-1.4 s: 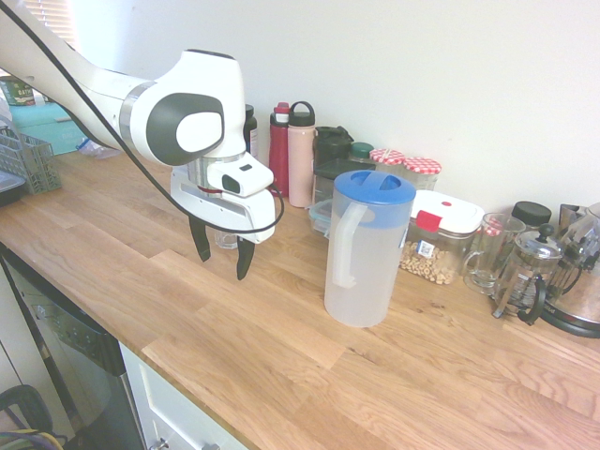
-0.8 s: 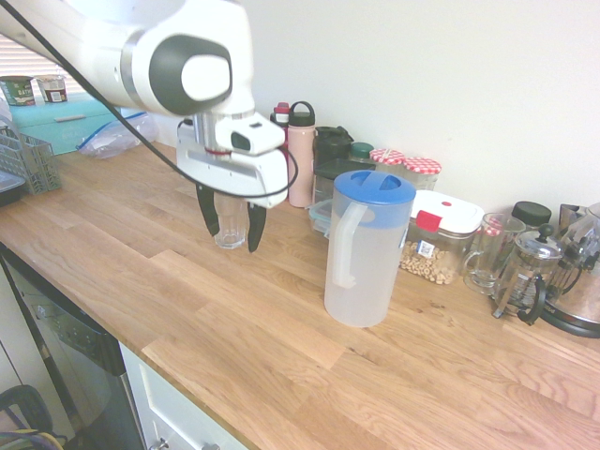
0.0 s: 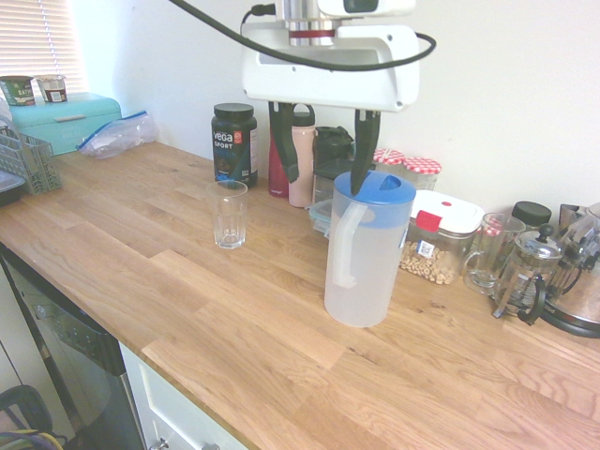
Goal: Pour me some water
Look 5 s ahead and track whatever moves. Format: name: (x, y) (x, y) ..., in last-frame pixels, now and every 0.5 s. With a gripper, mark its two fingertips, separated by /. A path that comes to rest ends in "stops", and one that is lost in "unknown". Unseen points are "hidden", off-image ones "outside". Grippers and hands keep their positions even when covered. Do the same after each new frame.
translucent pitcher with blue lid: (366, 248) (366, 248) (366, 248) (366, 248) (363, 248) (359, 227) (355, 202) (302, 175) (255, 174) (231, 196) (247, 209)
gripper: (344, 182)/(289, 171) (378, 221)/(325, 206) (373, 245)/(322, 228) (359, 249)/(327, 237) (348, 245)/(338, 241) (345, 243)/(341, 241) (352, 212)/(347, 211) (306, 140)/(301, 141) (252, 137)/(247, 138) (234, 155)/(230, 157) (251, 167)/(247, 169)

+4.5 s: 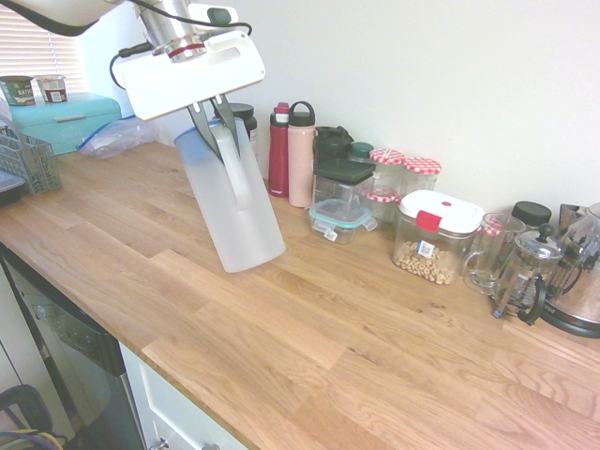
translucent pitcher with blue lid: (230, 195) (246, 208) (260, 213) (260, 209) (261, 204) (265, 201) (311, 200) (346, 205) (362, 221) (378, 240) (372, 248)
gripper: (233, 153)/(229, 155) (250, 167)/(246, 169) (259, 167)/(256, 169) (260, 160)/(257, 162) (261, 159)/(258, 162) (264, 148)/(261, 151) (309, 131)/(304, 133) (364, 189)/(359, 189) (359, 210)/(355, 209) (362, 233)/(358, 232) (356, 240)/(353, 239)

